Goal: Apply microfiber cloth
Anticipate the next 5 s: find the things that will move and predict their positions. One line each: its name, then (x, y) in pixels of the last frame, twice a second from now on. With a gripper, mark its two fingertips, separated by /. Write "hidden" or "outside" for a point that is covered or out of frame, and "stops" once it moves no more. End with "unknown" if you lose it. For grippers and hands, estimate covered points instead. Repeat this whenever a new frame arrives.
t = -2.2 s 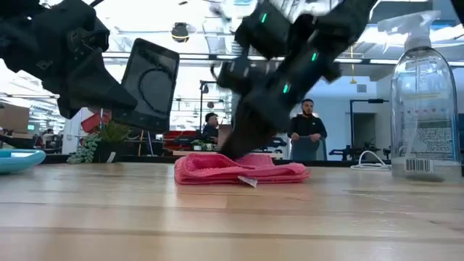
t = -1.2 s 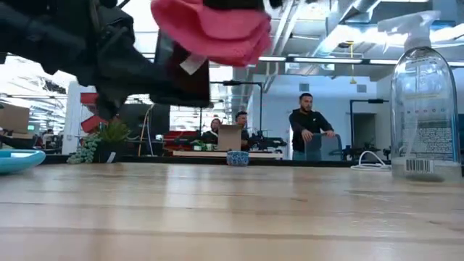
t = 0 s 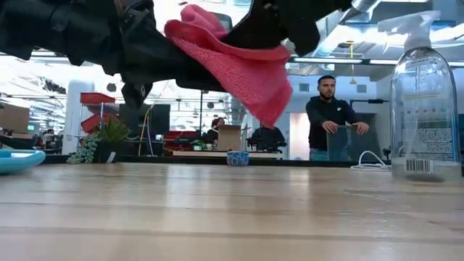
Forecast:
pink microfiber cloth: (233, 61) (234, 56) (235, 52) (236, 47) (228, 41) (231, 33) (252, 22) (267, 14) (260, 21) (252, 28) (247, 31)
black smartphone: (209, 54) (209, 47) (210, 40) (210, 33) (208, 24) (209, 17) (214, 15) (218, 13) (218, 11) (218, 8) (218, 7)
left gripper: (204, 69)/(201, 78) (205, 58)/(202, 67) (206, 47)/(203, 57) (207, 36)/(204, 46) (203, 27)/(201, 37) (203, 20)/(201, 30) (207, 17)/(205, 27) (210, 14)/(208, 23) (210, 10)/(208, 20) (210, 7)/(208, 16) (210, 5)/(208, 14)
right gripper: (218, 39)/(225, 45) (222, 31)/(230, 36) (227, 23)/(234, 28) (232, 15)/(239, 19) (220, 10)/(228, 14) (213, 7)/(221, 11) outside outside outside outside (225, 10)/(234, 14)

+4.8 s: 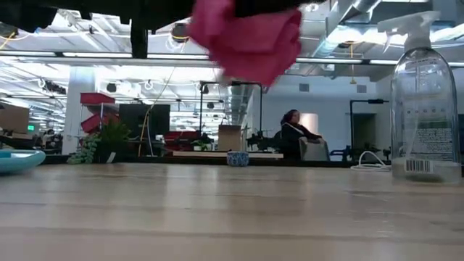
pink microfiber cloth: (248, 33) (244, 28) (237, 11) (238, 19) (247, 21) (260, 11) (272, 14) (277, 23) (283, 32) (279, 21) (276, 11)
black smartphone: (218, 7) (218, 6) (220, 13) (226, 21) (226, 27) (224, 28) (226, 24) (226, 21) (226, 19) (231, 10) (237, 2)
left gripper: (210, 5)/(208, 14) (209, 5)/(207, 13) (212, 14)/(210, 23) (217, 25)/(214, 33) (217, 30)/(215, 39) (217, 31)/(214, 40) (219, 28)/(216, 37) (219, 27)/(216, 36) (219, 25)/(216, 34) outside outside
right gripper: (226, 12)/(235, 17) (224, 7)/(232, 11) outside (214, 10)/(223, 15) outside outside outside outside (257, 5)/(265, 11) outside outside

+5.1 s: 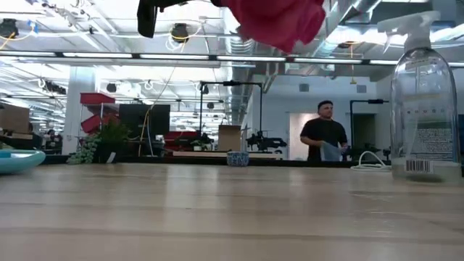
pink microfiber cloth: (276, 9) (246, 6) (299, 7) (330, 0) (272, 0) (257, 0) (246, 0) (248, 0) (259, 0) (285, 20) (299, 35)
black smartphone: (238, 0) (233, 0) hidden (233, 0) (236, 0) (233, 0) (233, 1) (233, 3) (231, 7) (231, 4) (232, 1)
left gripper: outside outside outside outside (223, 0)/(221, 2) (223, 0)/(220, 5) (222, 4)/(219, 12) (223, 7)/(220, 14) (222, 14)/(219, 22) (221, 8)/(218, 16) (220, 1)/(218, 9)

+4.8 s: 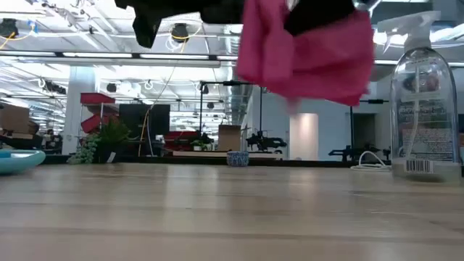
pink microfiber cloth: (304, 49) (291, 15) (274, 14) (257, 13) (265, 12) (260, 5) (241, 0) hidden hidden hidden hidden

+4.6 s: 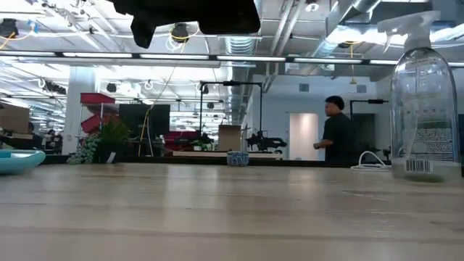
pink microfiber cloth: hidden hidden (276, 25) (255, 11) (303, 108) (327, 156) (334, 168) stops
black smartphone: (228, 4) (228, 3) (228, 3) hidden (223, 7) (219, 4) (215, 0) hidden hidden hidden hidden
left gripper: (218, 8)/(215, 17) (218, 6)/(215, 15) (218, 5)/(215, 14) outside (213, 7)/(210, 16) (208, 4)/(205, 10) (202, 0)/(199, 3) outside outside outside outside
right gripper: outside outside (259, 3)/(266, 7) outside (280, 116)/(289, 125) (286, 80)/(295, 87) (294, 33)/(303, 36) outside outside outside outside

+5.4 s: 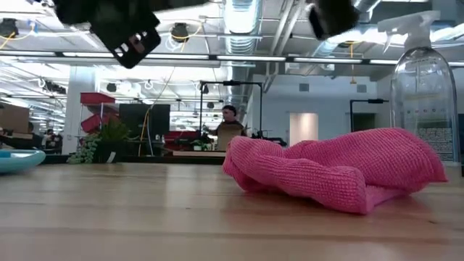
black smartphone: (185, 0) (221, 28) (263, 67) (265, 70) (258, 77) (224, 90) (206, 34) (193, 3) (186, 1) (185, 2) (219, 15)
left gripper: outside (207, 11)/(203, 18) (241, 11)/(236, 28) (254, 49)/(243, 52) (235, 81)/(226, 75) (204, 94)/(196, 88) (188, 33)/(182, 35) (180, 0)/(174, 6) outside (185, 0)/(180, 6) (216, 1)/(209, 9)
right gripper: outside (254, 33)/(261, 42) (291, 57)/(299, 64) (294, 61)/(302, 69) (291, 65)/(299, 73) (285, 28)/(299, 27) outside outside outside outside outside

